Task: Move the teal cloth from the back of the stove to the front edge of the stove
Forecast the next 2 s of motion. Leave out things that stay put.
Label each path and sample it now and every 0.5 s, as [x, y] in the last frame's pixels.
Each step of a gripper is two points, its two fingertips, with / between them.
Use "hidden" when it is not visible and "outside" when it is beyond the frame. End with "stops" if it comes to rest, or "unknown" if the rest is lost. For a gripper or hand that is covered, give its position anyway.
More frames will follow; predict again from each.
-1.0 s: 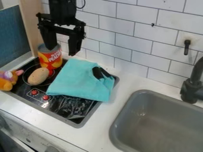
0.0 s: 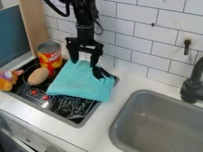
teal cloth: [83, 81] [77, 92] [72, 103] [67, 107] [66, 107]
black robot gripper: [75, 63]/[93, 67] [70, 77]/[88, 80] [65, 92]/[84, 94] [59, 85]/[80, 86] [56, 63]/[76, 65]

